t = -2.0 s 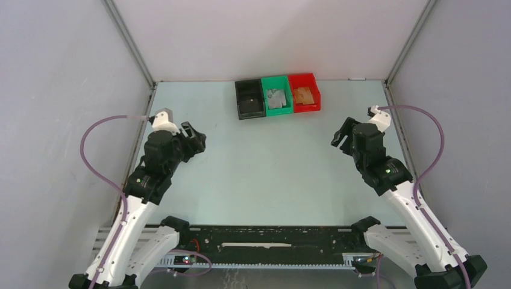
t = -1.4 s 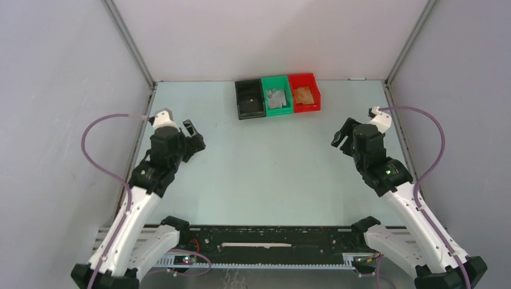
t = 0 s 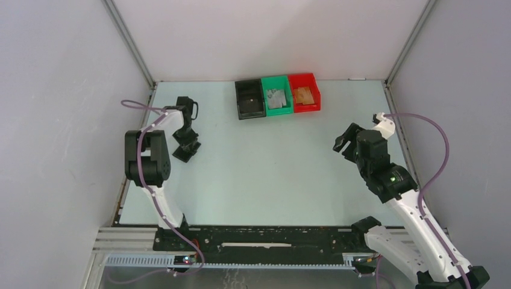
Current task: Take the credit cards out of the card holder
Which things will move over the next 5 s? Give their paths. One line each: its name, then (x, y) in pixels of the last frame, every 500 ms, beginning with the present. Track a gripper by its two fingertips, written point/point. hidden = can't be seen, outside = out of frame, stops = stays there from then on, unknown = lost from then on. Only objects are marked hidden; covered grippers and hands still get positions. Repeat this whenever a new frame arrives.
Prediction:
black card holder: (186, 150) (216, 160) (250, 172) (264, 177) (264, 177) (264, 177) (263, 176) (246, 172) (255, 176) (271, 177) (272, 177)
robot's left gripper: (187, 150)/(190, 148) (225, 160)/(225, 160) (269, 167)/(280, 163) (231, 139)/(239, 133) (217, 150)/(225, 144) (220, 155)/(227, 148) (221, 154)/(228, 148) (209, 157)/(218, 151) (224, 162)/(233, 156) (237, 174)/(248, 170) (247, 174)/(258, 171)
robot's right gripper: (339, 139)/(356, 147) (338, 139)/(355, 147) (336, 142)/(353, 150) (288, 165)/(304, 169) (260, 166)/(273, 168) (269, 177)/(278, 178) (275, 174)/(275, 174) (244, 151)/(244, 151) (289, 173)/(289, 173) (300, 176)/(308, 178) (285, 163)/(287, 164)

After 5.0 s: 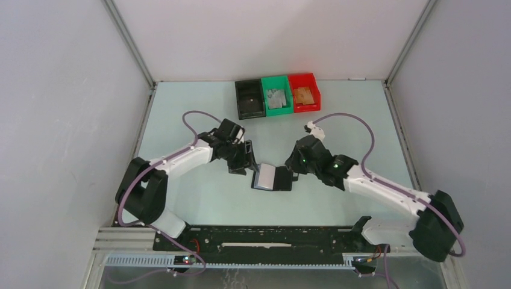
robot's left gripper: (247, 173)/(258, 170) (254, 176)/(266, 174) (267, 178)/(277, 176) (285, 185)/(295, 184) (265, 162)/(274, 160) (255, 173)/(264, 169) (257, 181)/(267, 178) (266, 179)/(275, 176) (283, 183)/(292, 181) (274, 167)/(281, 165) (262, 175)/(270, 173)
robot's right gripper: (287, 163)/(290, 163) (290, 173)/(292, 174) (293, 179)/(295, 180) (306, 173)/(309, 174) (289, 174)/(292, 175) (278, 175)/(279, 175) (292, 180)/(293, 180) (291, 180)/(293, 180) (303, 182)/(306, 183) (299, 171)/(302, 173) (282, 175)/(284, 177)

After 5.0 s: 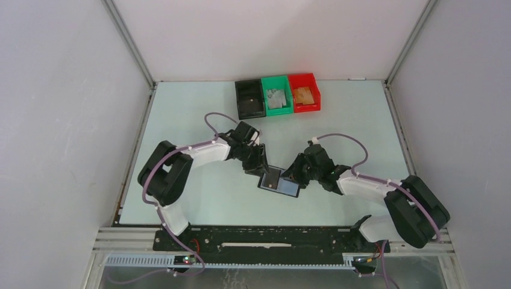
black card holder: (279, 181) (279, 181) (281, 181) (283, 181) (285, 182) (286, 182) (286, 183) stops
robot's left gripper: (262, 175)/(270, 173) (264, 177)/(268, 176) (265, 179)/(268, 178) (268, 180)/(268, 180) (270, 181)/(270, 181) (271, 182)/(271, 182) (271, 182)/(272, 182) (273, 182)/(273, 182) (273, 183)/(273, 183) (274, 183)/(274, 183) (270, 179)/(273, 179)

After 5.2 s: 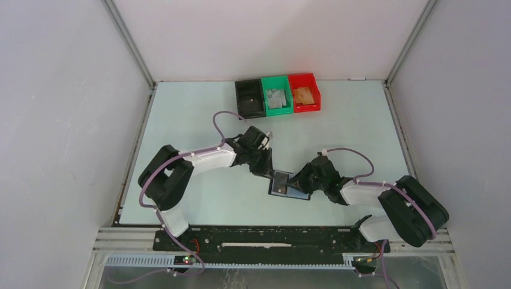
black card holder: (290, 184) (290, 185) (292, 186) (293, 186) (294, 186) (296, 187) (298, 187) (297, 185) (299, 186) stops
black credit card: (280, 183) (280, 183) (283, 183) (283, 184) (285, 184) (286, 185) (287, 186) (288, 186) (289, 187) (294, 187) (301, 187)
robot's left gripper: (271, 177)/(274, 177) (274, 182)/(274, 182) (276, 183)/(276, 183) (278, 184)/(278, 184) (280, 186)/(280, 186) (281, 186)/(281, 186) stops
robot's right gripper: (287, 182)/(289, 184) (287, 182)/(289, 184) (290, 183)/(291, 184) (291, 184)/(291, 184) (296, 184)/(296, 184) (297, 185)/(298, 186) (293, 184)/(295, 186) (294, 184)/(294, 184) (296, 185)/(296, 185) (300, 184)/(300, 184) (309, 185)/(309, 185)

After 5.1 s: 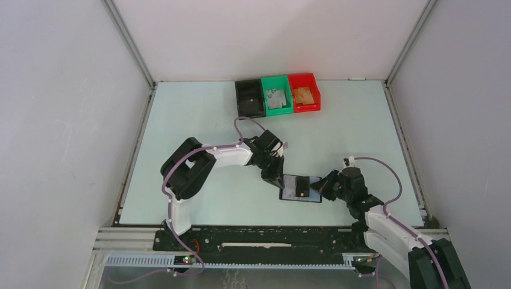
black credit card: (303, 187) (301, 188) (302, 189) (302, 189) (302, 189) (306, 187) (307, 179) (304, 166) (299, 160) (294, 156) (285, 152)
robot's left gripper: (283, 187)/(284, 187) (289, 178)/(293, 178) (294, 187)/(297, 188) (295, 188)/(298, 188) (296, 188)/(298, 188) (294, 185)/(298, 185) (288, 163)/(293, 163) (280, 159)/(288, 158) (288, 158)/(294, 155) (291, 156)/(293, 155) (284, 152)/(284, 152)
robot's right gripper: (310, 185)/(310, 185) (310, 187)/(310, 187) (310, 188)/(310, 188) (307, 184)/(311, 188) (306, 186)/(308, 188) (310, 185)/(310, 185) (313, 179)/(313, 179) (310, 164)/(310, 164) (303, 159)/(303, 159) (300, 155)/(300, 155) (301, 149)/(306, 156)

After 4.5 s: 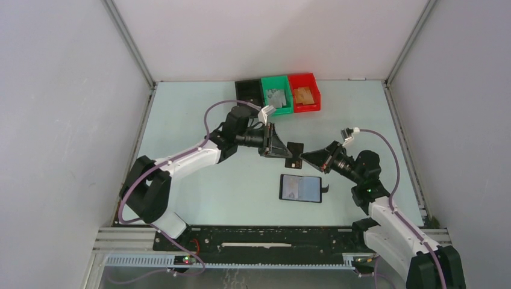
black credit card: (294, 156) (284, 152) (250, 97) (249, 91) (250, 92) (250, 98) stops
robot's left gripper: (291, 156)/(292, 156) (282, 151)/(282, 151) (250, 98)/(250, 98) (245, 94)/(245, 94) (250, 90)/(250, 90) (250, 93)/(252, 92) (247, 93)/(250, 92) (256, 116)/(259, 116) (287, 168)/(293, 168) (286, 181)/(293, 182) (283, 185)/(291, 185)
robot's right gripper: (300, 155)/(300, 155) (302, 148)/(308, 156) (320, 152)/(331, 163) (321, 154)/(332, 166) (320, 156)/(332, 168) (320, 157)/(332, 169) (316, 159)/(329, 170) (304, 170)/(318, 178) (313, 182)/(318, 185) (319, 187)/(323, 190) (318, 186)/(322, 189)

